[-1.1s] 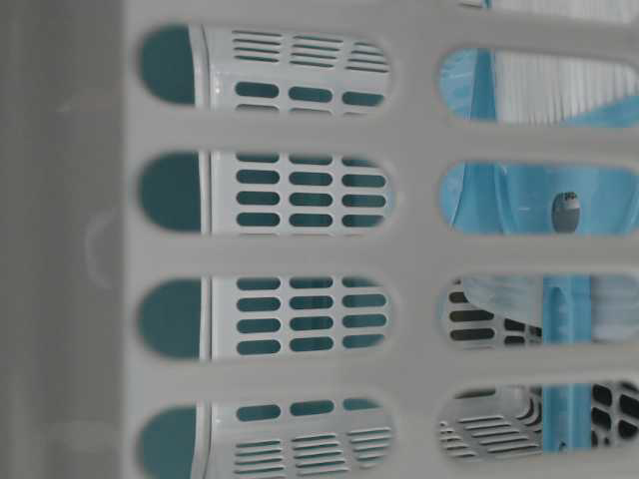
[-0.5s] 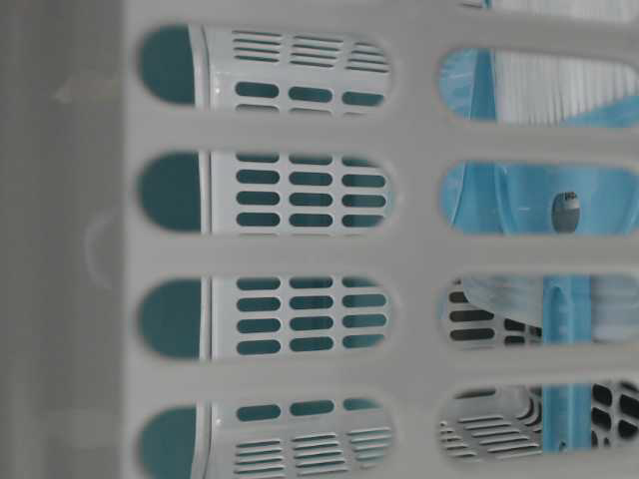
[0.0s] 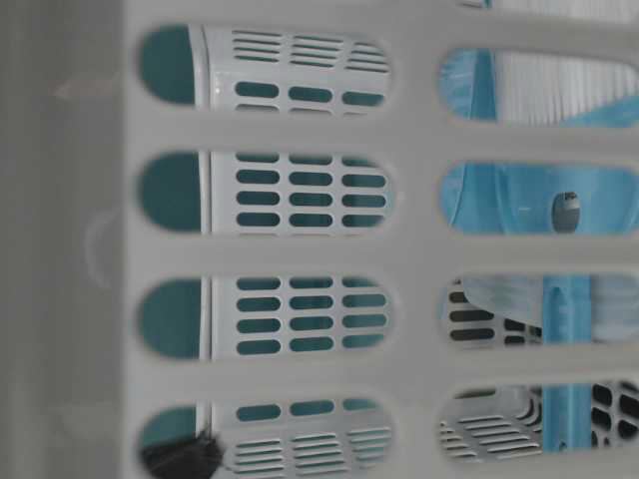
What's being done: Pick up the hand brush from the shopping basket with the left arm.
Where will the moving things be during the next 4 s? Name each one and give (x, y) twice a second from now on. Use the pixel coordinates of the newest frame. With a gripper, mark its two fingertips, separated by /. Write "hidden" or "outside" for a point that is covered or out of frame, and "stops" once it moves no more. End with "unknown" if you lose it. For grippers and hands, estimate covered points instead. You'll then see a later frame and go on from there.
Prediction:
blue hand brush: (565, 205) (565, 205) (565, 205) (525, 200) (423, 187) (321, 175) hidden hidden hidden
black robot gripper: outside (401, 341)/(389, 387) (505, 352)/(527, 382) (523, 357)/(565, 374) (404, 350)/(446, 362) (285, 344)/(327, 350) outside outside outside

